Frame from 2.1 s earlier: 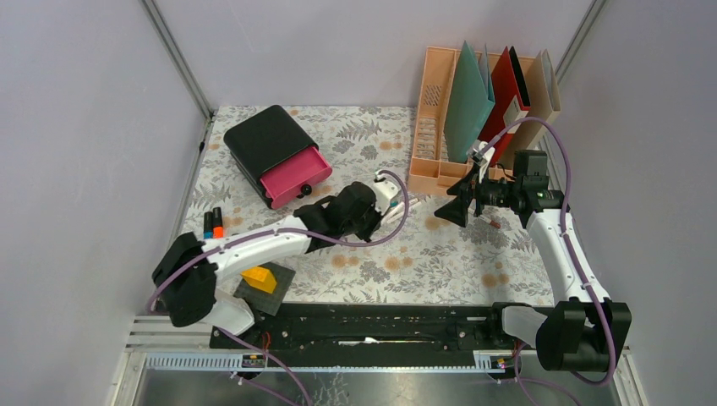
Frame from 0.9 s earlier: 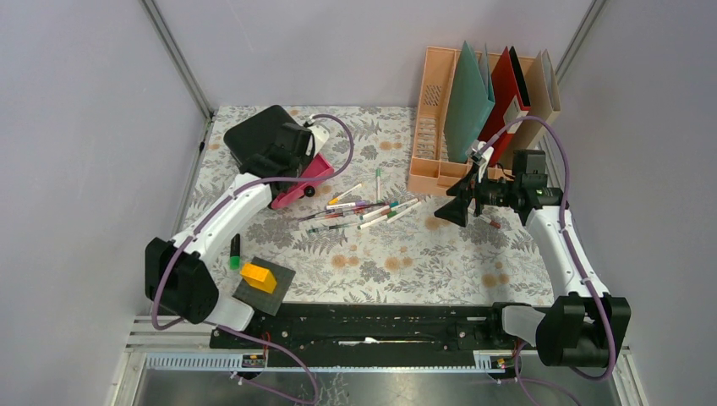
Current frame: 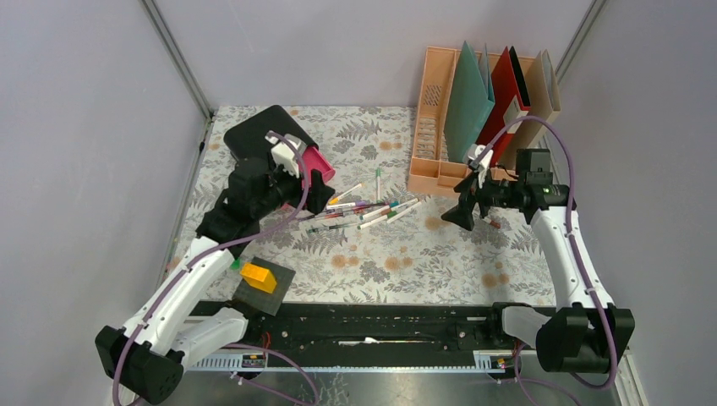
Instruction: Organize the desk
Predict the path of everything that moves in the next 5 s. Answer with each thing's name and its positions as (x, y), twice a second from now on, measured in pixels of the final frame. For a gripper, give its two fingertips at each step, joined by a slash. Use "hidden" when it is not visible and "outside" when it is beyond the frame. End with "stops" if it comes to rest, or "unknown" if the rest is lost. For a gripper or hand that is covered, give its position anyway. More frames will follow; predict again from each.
white marker with red-brown cap: (485, 214) (485, 214) (485, 214) (482, 216) (478, 220) (458, 207) (440, 202) (429, 205) (425, 208) (425, 209) (419, 210)
robot's left gripper: (306, 176)/(334, 189) (304, 188)/(331, 202) (302, 187)/(329, 200) (302, 188)/(329, 201) (304, 189)/(330, 202) (323, 189)/(343, 199) (362, 202)/(374, 209) (401, 207)/(415, 210) (413, 196)/(422, 196) (422, 194)/(423, 194) (421, 196)/(421, 196)
robot's right gripper: (442, 215)/(453, 190) (466, 230)/(483, 210) (476, 225)/(488, 211) (476, 223)/(481, 218) (478, 220)/(478, 220) (460, 212)/(460, 212) (437, 203)/(437, 203) (428, 206)/(428, 206) (423, 209)/(423, 209) (422, 209)/(422, 209) (421, 217)/(423, 208)

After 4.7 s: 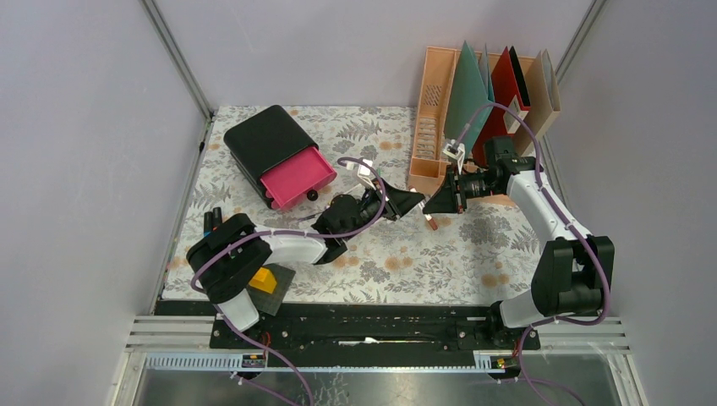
white marker with red-brown cap: (425, 210) (417, 210) hidden hidden hidden (310, 187) hidden hidden (311, 188) stops
robot's left gripper: (423, 195)/(423, 195) (411, 194)/(411, 194) (357, 179)/(357, 179) (315, 163)/(316, 164) (293, 153)/(295, 154) (278, 151)/(304, 160) (314, 177)/(341, 185) (354, 202)/(376, 213) (366, 214)/(389, 230) (369, 218)/(378, 225) (368, 220)/(375, 226)
robot's right gripper: (422, 210)/(422, 209) (423, 219)/(426, 208) (427, 220)/(432, 208) stops

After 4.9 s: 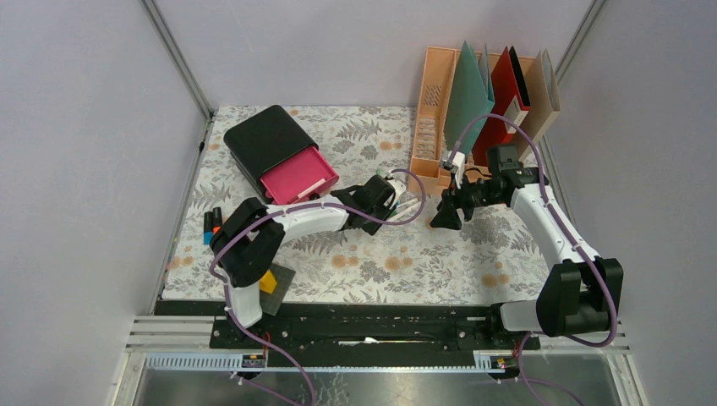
white marker with green cap: (378, 219) (378, 219) (377, 219) (376, 221) (376, 228) hidden (387, 250) (406, 261) (411, 266) (408, 263) (405, 259)
robot's left gripper: (368, 219)/(376, 226) (368, 221)/(373, 225) (367, 222)/(373, 226) (371, 225)/(373, 226) (369, 237)/(371, 238) (366, 211)/(367, 212) (336, 189)/(337, 189) (341, 204)/(363, 214) (311, 187)/(341, 195) (308, 188)/(337, 196) (314, 195)/(340, 200)
robot's right gripper: (430, 224)/(436, 209) (430, 224)/(436, 209) (430, 224)/(436, 209) (430, 224)/(436, 209) (430, 224)/(436, 209) (430, 224)/(436, 209) (430, 224)/(436, 209) (418, 251)/(418, 225) (424, 277)/(408, 253) (421, 268)/(413, 255) (416, 255)/(416, 255)

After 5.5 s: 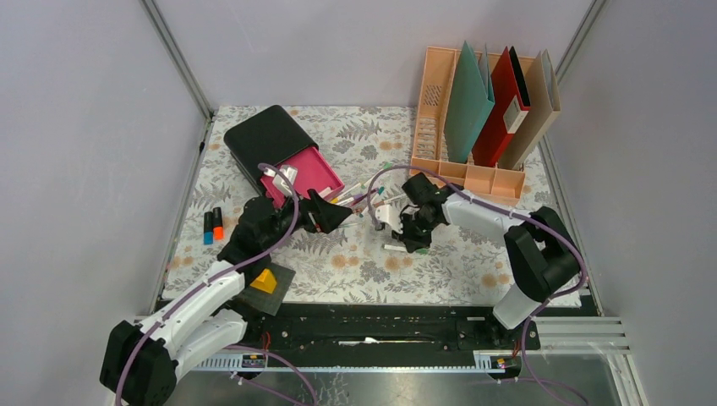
white marker with green cap: (406, 249) (396, 228) (389, 223) (389, 223) (385, 225) (358, 204) hidden hidden hidden hidden hidden
robot's left gripper: (333, 205)/(351, 209) (354, 211)/(364, 211) (382, 221)/(391, 221) (388, 212)/(391, 212) (388, 214)/(389, 214) (363, 190)/(364, 190) (323, 175)/(324, 176) (303, 177)/(304, 177) (283, 163)/(311, 171) (296, 173)/(329, 179) (301, 177)/(330, 183)
robot's right gripper: (409, 249)/(409, 249) (399, 231)/(399, 231) (391, 226)/(391, 226) (390, 227)/(390, 227) (392, 233)/(391, 223) (400, 238)/(402, 222) (402, 239)/(404, 222) (402, 240)/(405, 223) (404, 239)/(407, 221) (408, 236)/(411, 216) (410, 214)/(410, 191)

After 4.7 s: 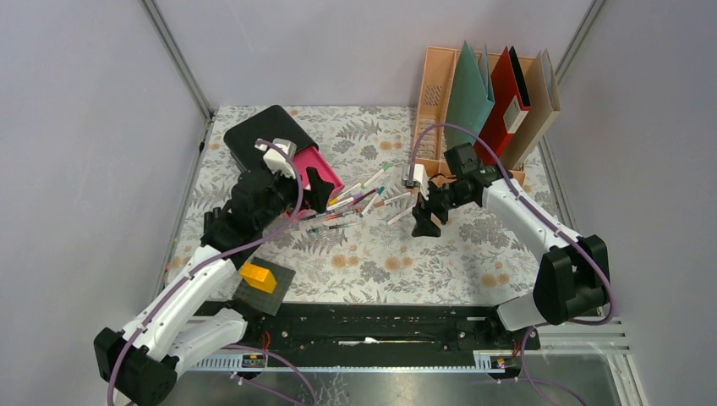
white marker with light green cap: (376, 176) (376, 176) (376, 176) (376, 176) (377, 178) (378, 179) (382, 184) (384, 191) (379, 194) stops
robot's left gripper: (303, 177)/(333, 184) (297, 179)/(326, 186) (288, 182)/(317, 189) (281, 181)/(310, 186) (279, 179)/(307, 184) (280, 178)/(307, 183) (282, 177)/(308, 183) (292, 178)/(314, 186) (308, 184)/(321, 190) (330, 196)/(338, 200) (355, 196)/(365, 198)
robot's right gripper: (412, 234)/(415, 211) (405, 197)/(404, 173) (391, 184)/(382, 158) (381, 188)/(372, 167) (378, 183)/(374, 173) (378, 181)/(377, 178) (383, 186)/(382, 183) (384, 192)/(385, 190) (377, 193)/(378, 191) (370, 194)/(371, 192) (380, 198)/(380, 196)

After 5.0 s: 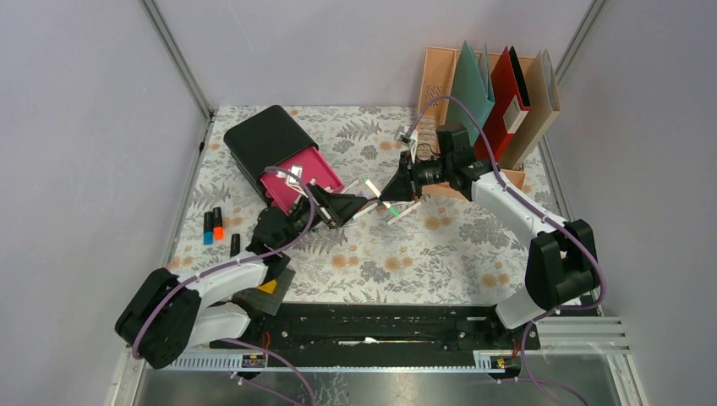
white marker with light green cap: (381, 197) (381, 198) (381, 199) (374, 197) (363, 195) hidden hidden hidden hidden hidden (296, 184)
robot's left gripper: (357, 195)/(367, 198) (371, 188)/(380, 189) (377, 186)/(378, 186) (375, 187)/(376, 187) (347, 172)/(348, 172) (312, 165)/(313, 166) (301, 169)/(302, 169) (284, 159)/(309, 168) (290, 160)/(325, 165) (313, 183)/(341, 192) (310, 188)/(338, 196)
robot's right gripper: (380, 197)/(380, 196) (378, 197)/(379, 196) (378, 199)/(378, 197) (379, 204)/(379, 193) (383, 216)/(383, 199) (384, 218)/(384, 201) (384, 218)/(384, 200) (385, 219)/(385, 201) (386, 220)/(386, 201) (387, 219)/(388, 199) (386, 207)/(388, 184)

